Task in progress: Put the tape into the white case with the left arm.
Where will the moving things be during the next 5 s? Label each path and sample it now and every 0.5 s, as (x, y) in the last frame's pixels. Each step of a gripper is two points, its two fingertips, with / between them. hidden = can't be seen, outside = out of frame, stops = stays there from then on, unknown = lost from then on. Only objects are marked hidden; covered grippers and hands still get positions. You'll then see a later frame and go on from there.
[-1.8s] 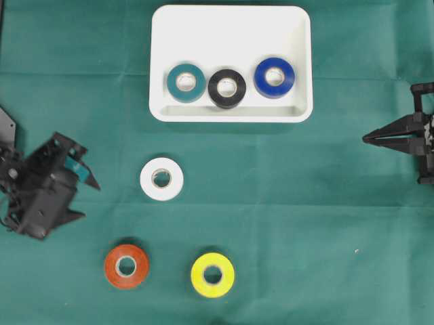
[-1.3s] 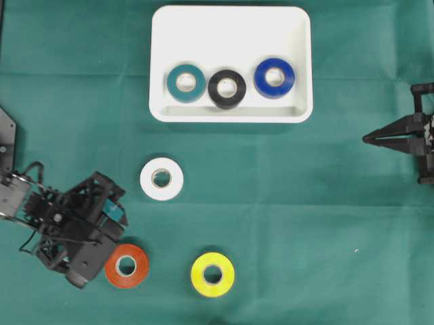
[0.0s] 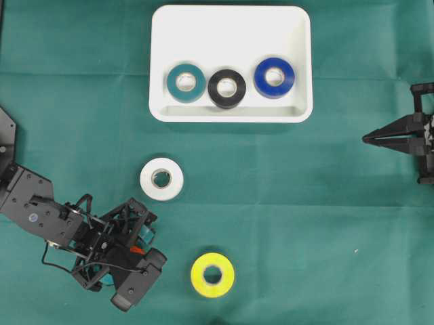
red tape roll: (126, 266) (127, 267) (127, 267) (130, 276) (163, 190) (194, 139) (224, 88) (221, 49) (233, 47) stops
robot's left gripper: (153, 244)/(132, 270) (147, 255)/(139, 265) (145, 254)/(137, 263) (146, 261)/(138, 272) (174, 171)/(170, 183) (196, 93)/(196, 105) (228, 64)/(227, 76) (225, 24)/(226, 37) (224, 12)/(226, 56) (195, 31)/(196, 77) (152, 76)/(150, 123)

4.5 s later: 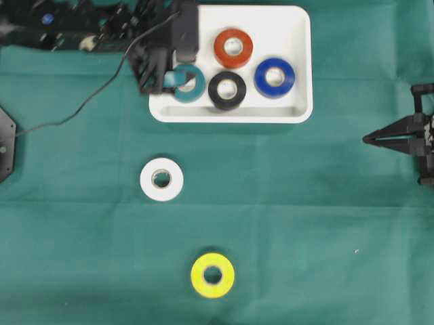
robot's left gripper: (196, 30)/(197, 76) (153, 75)/(152, 122) (111, 108)/(104, 156) (92, 117)/(83, 165) (88, 151)/(70, 195) (88, 156)/(69, 199) (106, 161)/(86, 203) (149, 181)/(128, 222) (195, 213)/(171, 254) (230, 241)/(205, 280) (242, 247)/(218, 284)

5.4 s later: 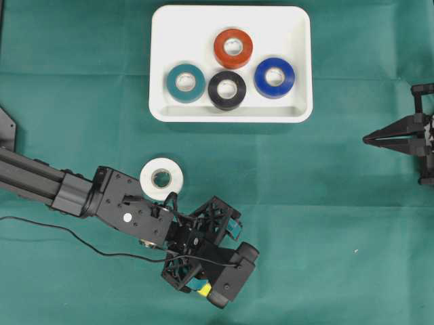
yellow tape roll: (212, 274) (211, 267) (207, 261) (201, 210) (195, 160) (192, 119) (190, 77) (188, 43) stops
robot's left gripper: (240, 238)/(216, 275) (227, 250)/(221, 260) (228, 249)/(221, 260) (215, 217)/(209, 228) (204, 131)/(202, 143) (201, 56)/(202, 68) (192, 20)/(195, 31) (187, 18)/(189, 29) (178, 8)/(188, 48) (167, 19)/(175, 61) (142, 60)/(144, 104)

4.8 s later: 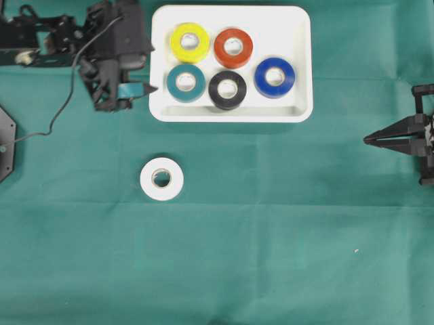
white tape roll: (161, 179) (161, 179) (161, 179) (161, 179) (161, 179) (161, 179) (161, 179) (161, 179) (161, 179) (161, 178) (159, 187)
robot's left gripper: (154, 45)/(158, 89) (120, 69)/(120, 115) (99, 78)/(99, 124) (101, 119)/(92, 163) (101, 126)/(90, 169) (127, 130)/(116, 172) (167, 148)/(153, 188) (172, 152)/(159, 191) (177, 153)/(164, 189) (174, 153)/(167, 175) (172, 163)/(168, 174)

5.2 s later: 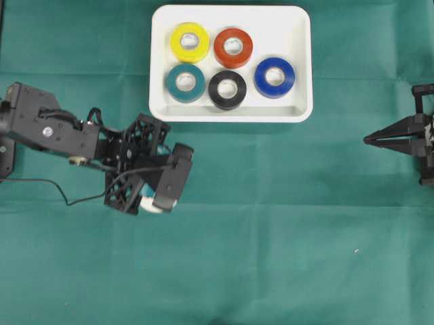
white tape roll: (157, 192) (163, 188) (206, 127) (226, 100) (246, 74) (254, 60) stops
robot's left gripper: (171, 171)/(167, 183) (177, 169)/(172, 182) (212, 107)/(211, 119) (241, 53)/(242, 66) (251, 38)/(252, 53) (254, 21)/(258, 66) (237, 32)/(241, 78) (205, 73)/(203, 120) (199, 97)/(193, 144) (176, 98)/(169, 146) (148, 97)/(142, 145)

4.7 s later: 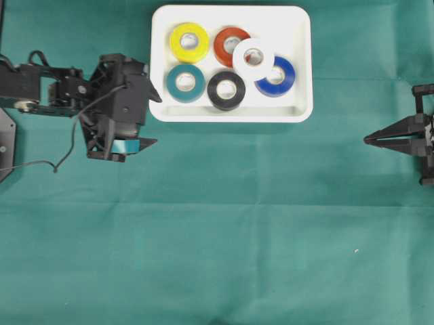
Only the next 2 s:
robot's left gripper: (163, 97)/(156, 145) (138, 97)/(132, 146) (113, 95)/(108, 145) (86, 94)/(84, 145) (69, 97)/(67, 147)

